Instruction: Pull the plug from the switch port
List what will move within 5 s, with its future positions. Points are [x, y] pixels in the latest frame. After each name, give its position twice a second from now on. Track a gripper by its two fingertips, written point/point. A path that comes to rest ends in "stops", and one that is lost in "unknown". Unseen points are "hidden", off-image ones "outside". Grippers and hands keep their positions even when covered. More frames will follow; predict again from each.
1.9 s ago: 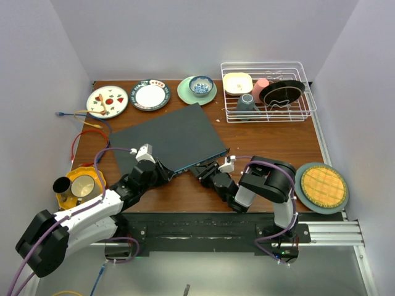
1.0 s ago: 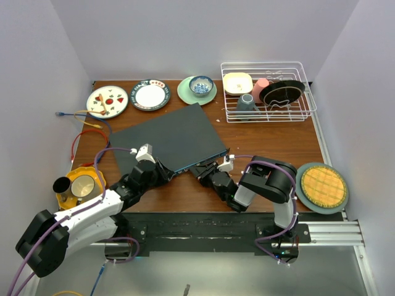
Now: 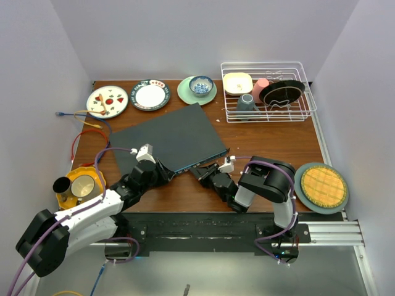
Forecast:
robot's left gripper: [171, 173]/[173, 172] [171, 173]/[173, 172] [171, 173]/[173, 172] [171, 173]/[173, 172] [171, 173]/[173, 172] [171, 173]/[173, 172] [171, 173]/[173, 172] [171, 173]/[173, 172] [172, 172]/[176, 170] [173, 171]/[182, 165] [175, 169]/[183, 164]
robot's right gripper: [190, 168]/[191, 169] [190, 168]/[193, 171] [188, 166]/[191, 169] [189, 167]/[190, 168] [189, 167]/[190, 168] [190, 169]/[191, 169] [193, 170]/[195, 172] [177, 157]/[193, 160] [208, 161]/[226, 164] [205, 160]/[215, 159] [196, 168]/[205, 164]

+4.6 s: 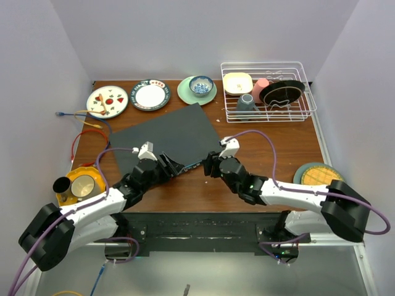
robot's right gripper: [203, 161]/[214, 159] [196, 169]/[204, 165] [191, 167]/[199, 163] [192, 166]/[199, 163] [197, 165]/[204, 162] [198, 166]/[205, 163] [198, 166]/[205, 163] [197, 165]/[202, 163] [198, 165]/[200, 165] [205, 160]/[206, 160] [198, 165]/[204, 162]

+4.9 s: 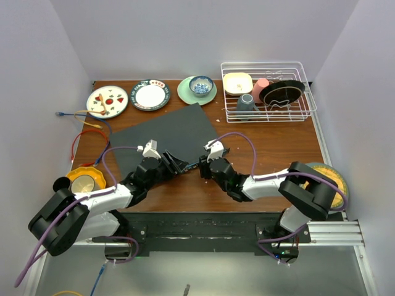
robot's left gripper: [179, 168]/[187, 163] [179, 168]/[186, 163] [179, 168]/[186, 163] [179, 168]/[186, 163] [179, 168]/[186, 163] [179, 168]/[186, 163] [179, 168]/[186, 163] [179, 168]/[186, 163] [178, 168]/[186, 164] [173, 169]/[182, 165] [157, 145]/[170, 140]
robot's right gripper: [198, 164]/[205, 161] [195, 166]/[201, 163] [195, 165]/[200, 163] [195, 165]/[201, 162] [197, 164]/[204, 161] [198, 163]/[200, 162] [198, 163]/[200, 162] [198, 164]/[201, 163] [207, 162]/[207, 162] [204, 159]/[211, 155] [202, 156]/[217, 151]

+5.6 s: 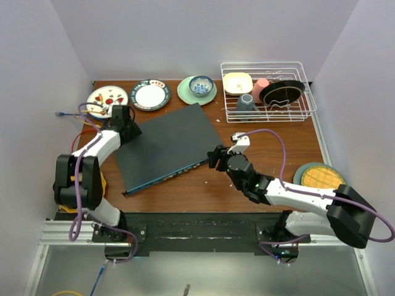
dark grey network switch: [165, 147] [164, 147] [163, 147] [158, 152] [160, 156] stops
blue patterned bowl: [201, 86] [200, 85] [199, 85] [193, 88] stops
blue network cable: [104, 122] [104, 122] [104, 122] [108, 124] [113, 126] stops
robot's left gripper: [134, 135]/[139, 132] [126, 124]/[130, 121] [124, 128]/[125, 126] [141, 131]/[141, 131] [167, 139]/[167, 139] [153, 143]/[153, 143] [122, 148]/[122, 148] [136, 138]/[136, 138] [160, 148]/[160, 148] [126, 137]/[126, 137] [122, 151]/[122, 151]
robot's right gripper: [209, 153]/[221, 152] [219, 160]/[220, 160] [215, 156]/[215, 156] [217, 147]/[217, 147] [218, 145]/[218, 145] [213, 144]/[213, 144] [213, 152]/[213, 152] [207, 146]/[207, 146] [206, 142]/[206, 142] stops

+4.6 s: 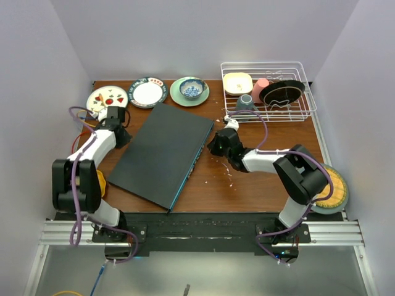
dark grey network switch: [162, 155] [164, 155] [172, 154] stops
robot's left gripper: [124, 143]/[124, 143] [124, 152]/[124, 152] [135, 154]/[135, 154] [148, 143]/[148, 143] [182, 154]/[182, 154] [184, 153]/[184, 153] stops
robot's right gripper: [209, 146]/[209, 146] [205, 143]/[205, 143] [210, 136]/[210, 136] [214, 136]/[218, 137] [217, 143]/[222, 145] [212, 142]/[217, 144] [211, 139]/[215, 140] stops

